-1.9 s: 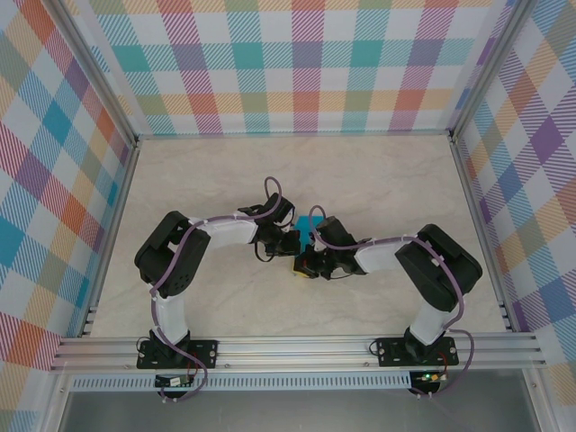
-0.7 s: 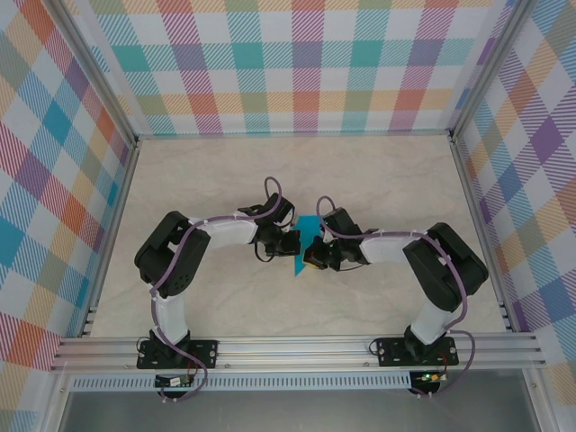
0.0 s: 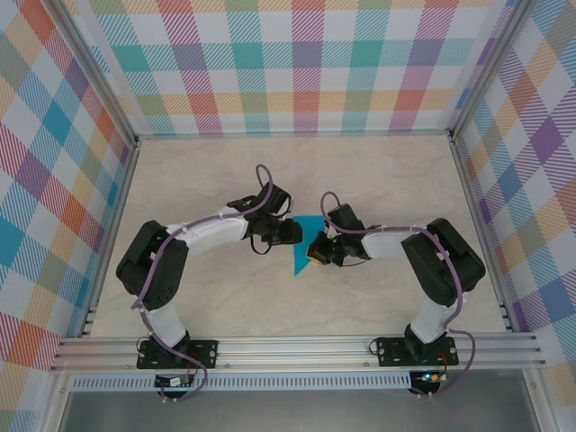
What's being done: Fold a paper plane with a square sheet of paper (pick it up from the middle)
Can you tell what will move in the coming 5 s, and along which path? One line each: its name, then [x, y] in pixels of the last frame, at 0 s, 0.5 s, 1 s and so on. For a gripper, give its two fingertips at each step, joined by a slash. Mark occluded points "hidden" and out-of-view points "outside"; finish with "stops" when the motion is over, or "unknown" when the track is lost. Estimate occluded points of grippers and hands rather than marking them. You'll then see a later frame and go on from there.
robot's left gripper: [290, 239]/[298, 239] [299, 261]/[299, 261] [300, 267]/[300, 267] [299, 268]/[299, 268] [298, 269]/[298, 269] [296, 261]/[300, 260] [298, 250]/[298, 250] [297, 249]/[297, 249] [297, 249]/[297, 249] [297, 249]/[297, 249] [286, 243]/[296, 241]
robot's right gripper: [308, 256]/[308, 256] [308, 256]/[308, 256] [308, 256]/[308, 256] [306, 261]/[306, 261] [326, 245]/[326, 245] [329, 231]/[333, 234] [322, 242]/[328, 248] [318, 240]/[323, 245] [319, 242]/[326, 248] [313, 242]/[317, 246] [316, 241]/[316, 241]

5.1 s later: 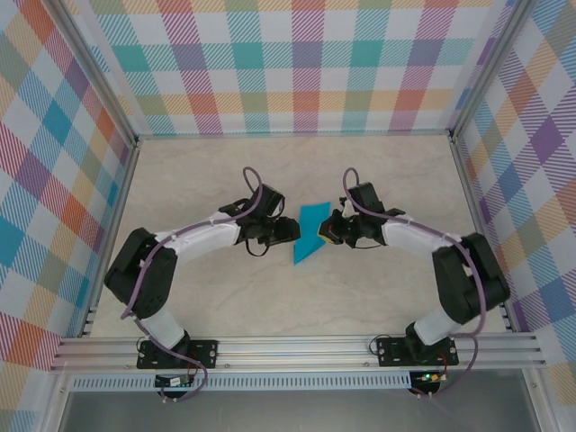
blue folded paper: [311, 230] [328, 234] [327, 249] [327, 251] stops
robot's left gripper: [284, 238]/[296, 235] [280, 232]/[299, 228] [290, 250]/[309, 257] [303, 257]/[314, 271] [308, 260]/[314, 269] [311, 263]/[313, 267] [314, 266]/[314, 266] [316, 264]/[317, 265] [314, 265]/[316, 266] [311, 268]/[317, 269] [308, 265]/[315, 266]
robot's right gripper: [318, 235]/[318, 235] [330, 236]/[330, 236] [331, 252]/[331, 252] [328, 251]/[328, 251] [327, 253]/[328, 253] [325, 253]/[328, 256] [324, 234]/[336, 248] [330, 245]/[341, 254] [324, 250]/[332, 257] [320, 247]/[328, 254] [320, 247]/[328, 254]

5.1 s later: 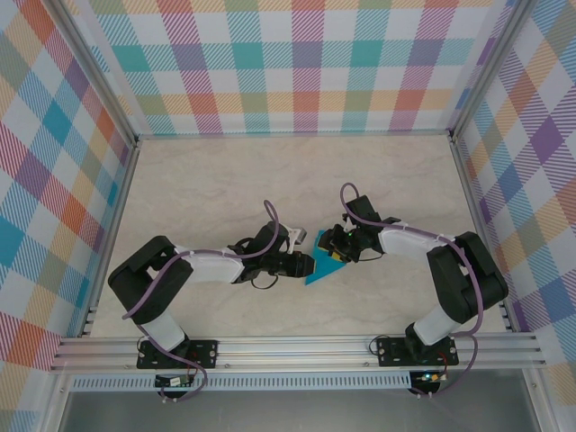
robot's left gripper: [308, 266]/[314, 267] [310, 271]/[312, 271] [310, 272]/[313, 272] [306, 260]/[306, 260] [305, 258]/[306, 258] [306, 266]/[309, 268] [303, 271]/[308, 274] [308, 273]/[310, 274] [314, 266]/[317, 268] stops
robot's right gripper: [320, 247]/[328, 254] [320, 247]/[328, 254] [322, 254]/[331, 261] [321, 244]/[331, 251] [325, 258]/[331, 262] [326, 270]/[330, 273] [326, 269]/[330, 272] [326, 269]/[330, 272] [326, 269]/[330, 272] [325, 259]/[332, 264] [327, 255]/[335, 261]

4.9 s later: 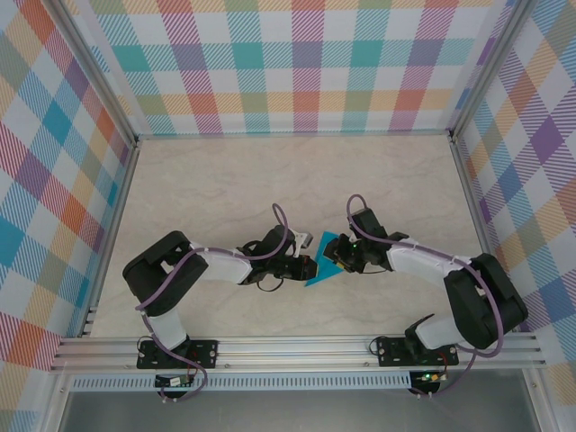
robot's left gripper: [317, 271]/[318, 272] [317, 272]/[317, 271] [316, 270]/[316, 270] [315, 269]/[316, 269] [311, 268]/[317, 267] [312, 259]/[318, 258] [321, 258]/[323, 258] [318, 263]/[319, 262] stops

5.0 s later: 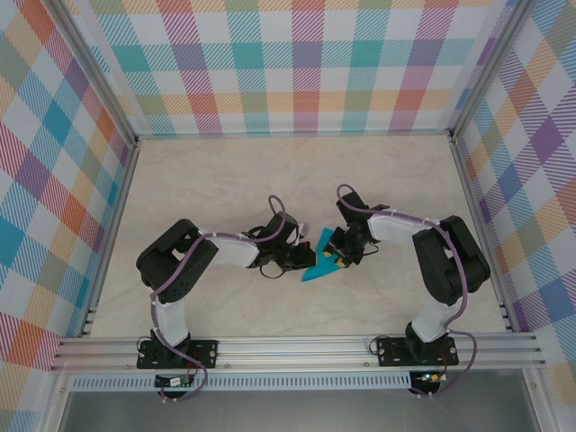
robot's right gripper: [328, 257]/[336, 263] [327, 257]/[336, 263] [328, 258]/[337, 265] [328, 258]/[337, 265] [328, 258]/[336, 264] [328, 245]/[336, 251] [320, 246]/[320, 246] [325, 255]/[325, 255] [343, 244]/[343, 244] [324, 253]/[324, 253] [347, 236]/[347, 236]

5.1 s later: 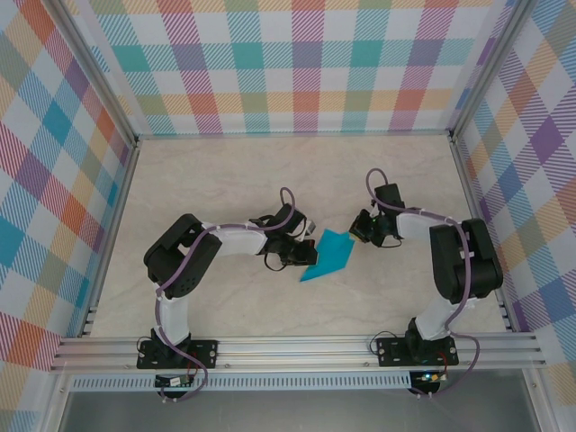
robot's left gripper: [314, 263]/[314, 263] [314, 262]/[314, 262] [315, 260]/[315, 260] [316, 264]/[318, 264] [312, 273]/[314, 272] [310, 275]/[312, 274] [304, 280]/[306, 279] [303, 280]/[305, 279] [304, 277]/[305, 277] [301, 282]/[302, 282] [307, 272]/[307, 272]
robot's right gripper: [351, 232]/[351, 233] [323, 247]/[324, 247] [324, 254]/[324, 254] stops

